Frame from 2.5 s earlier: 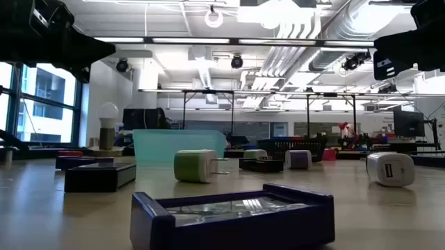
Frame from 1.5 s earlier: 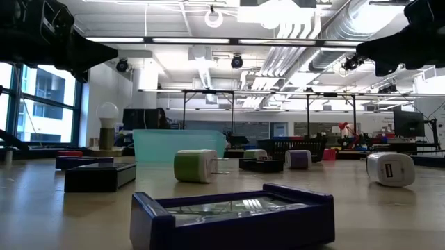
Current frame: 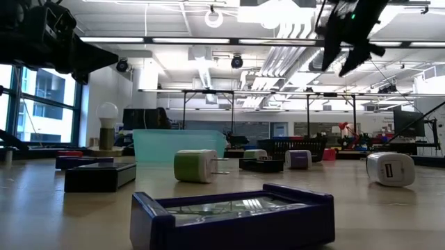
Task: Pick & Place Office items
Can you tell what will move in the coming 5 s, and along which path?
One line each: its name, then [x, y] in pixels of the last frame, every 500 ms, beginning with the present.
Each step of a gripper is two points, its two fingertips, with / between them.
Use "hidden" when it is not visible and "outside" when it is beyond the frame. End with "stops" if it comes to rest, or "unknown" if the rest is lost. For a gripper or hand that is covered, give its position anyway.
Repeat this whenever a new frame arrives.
red USB wall charger: [329, 154] [329, 154] [329, 154] [329, 154] [329, 154] [329, 154] [330, 154] [335, 122] [338, 84] [329, 60] [305, 49]
robot's left gripper: [117, 67]/[117, 67] [117, 70]/[117, 70] [117, 72]/[117, 72] [117, 72]/[117, 72] [116, 75]/[116, 75] [116, 77]/[116, 77] [116, 78]/[116, 78] [117, 70]/[117, 70] [119, 63]/[119, 63] [112, 51]/[108, 48] [111, 44]/[88, 26]
robot's right gripper: [322, 73]/[338, 77] [321, 119]/[337, 119] [321, 137]/[336, 136] [320, 146]/[335, 143] [321, 156]/[336, 153] [322, 157]/[336, 153] [327, 157]/[334, 154] [335, 133]/[341, 130] [332, 83]/[339, 81] [326, 64]/[332, 65] [290, 53]/[294, 57]

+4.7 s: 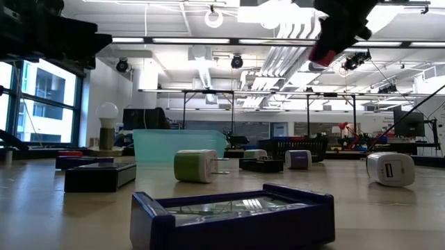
red USB wall charger: [322, 55] [293, 44] [273, 39] [253, 33] [236, 35] [230, 37] [232, 38] [234, 41] [234, 43] [234, 44] [221, 53]
robot's left gripper: [111, 48]/[96, 39] [113, 62]/[90, 46] [152, 48]/[130, 38] [193, 39]/[166, 48] [195, 34]/[171, 52] [210, 24]/[189, 44] [234, 26]/[214, 47] [247, 20]/[226, 41] [242, 26]/[228, 41] [240, 30]/[228, 43] [229, 42]/[215, 52]
robot's right gripper: [314, 60]/[319, 61] [286, 50]/[290, 55] [257, 57]/[260, 65] [240, 33]/[238, 51] [229, 30]/[228, 50] [224, 30]/[224, 50] [226, 33]/[225, 53] [228, 36]/[228, 55] [227, 37]/[226, 56] [227, 35]/[226, 59] [240, 47]/[240, 78]

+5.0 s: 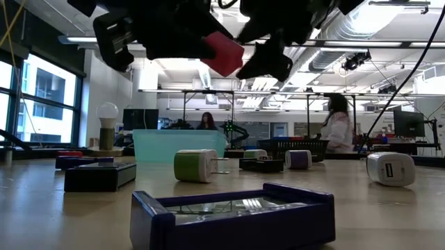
red USB wall charger: [221, 53] [209, 77] [196, 100] [184, 123] [180, 128] hidden hidden hidden hidden hidden hidden
robot's left gripper: [229, 42]/[215, 52] [204, 59]/[196, 62] [184, 97]/[184, 96] [187, 122]/[185, 122] [180, 134]/[179, 135] [178, 144]/[177, 145] [176, 143]/[175, 145] [182, 127]/[181, 129] [176, 111]/[174, 106] [153, 104]/[149, 97] [133, 79]/[127, 68]
robot's right gripper: [240, 47]/[240, 78] [270, 67]/[273, 86] [277, 63]/[278, 83] [269, 69]/[271, 86] [268, 68]/[269, 84] [264, 64]/[265, 80] [265, 64]/[265, 81] [265, 64]/[265, 81] [270, 70]/[270, 85] [275, 67]/[273, 84] [284, 63]/[278, 81]

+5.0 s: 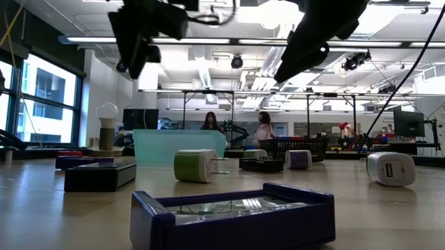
dark blue staple box: [84, 163] [84, 163] [84, 163] [84, 163] [84, 163] [84, 163] [84, 163] [84, 163] [88, 159] [151, 63] [191, 12]
robot's left gripper: [133, 79]/[127, 68] [83, 87]/[70, 75] [90, 113]/[77, 108] [84, 139]/[65, 141] [88, 146]/[69, 150] [96, 148]/[78, 152] [95, 156]/[76, 161] [93, 169]/[74, 174] [94, 165]/[82, 169] [161, 67]/[154, 62] [200, 9]/[194, 1]
robot's right gripper: [284, 63]/[278, 81] [276, 55]/[274, 77] [278, 54]/[274, 76] [290, 46]/[281, 71] [290, 46]/[281, 71] [290, 47]/[281, 71] [290, 47]/[282, 71] [290, 47]/[281, 71] [290, 47]/[281, 71] [264, 8]/[253, 39] outside/[230, 9]

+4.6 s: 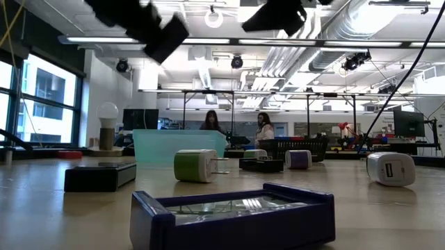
dark blue staple box: [166, 40] [197, 5] [205, 5] [212, 6] [228, 17] [257, 44] [280, 71] [283, 101] [286, 126] [290, 129] [288, 134]
robot's left gripper: [175, 44]/[169, 38] [207, 5]/outside [222, 3]/outside [223, 3]/outside [223, 4]/outside [220, 2]/outside [207, 33]/[203, 25] [198, 50]/[191, 46] [195, 55]/[187, 51] [196, 57]/[190, 54] [195, 61]/[189, 59]
robot's right gripper: outside/[245, 27] outside/[226, 0] outside outside outside [237, 21]/[238, 30] [282, 61]/[287, 65] [280, 98]/[286, 98] [279, 125]/[286, 125] [284, 131]/[291, 132] [278, 129]/[285, 130]

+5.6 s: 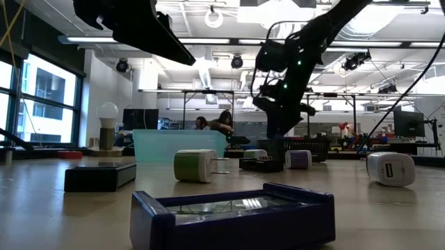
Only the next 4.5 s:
robot's left gripper: [194, 63]/[188, 61] [191, 66]/[185, 65] [190, 68]/[184, 66] [190, 68]/[184, 66] [190, 69]/[183, 67] [189, 69]/[184, 67] [189, 69]/[184, 67] [201, 39]/[200, 32] [197, 15]/[195, 3] [193, 36]/[192, 26]
robot's right gripper: [270, 136]/[278, 136] [268, 139]/[276, 139] [266, 139]/[276, 139] [263, 131]/[275, 131] [272, 90]/[281, 96] [344, 88]/[353, 92] [356, 97]/[362, 99] [358, 97]/[367, 100] [382, 96]/[390, 98] [393, 138]/[397, 132]

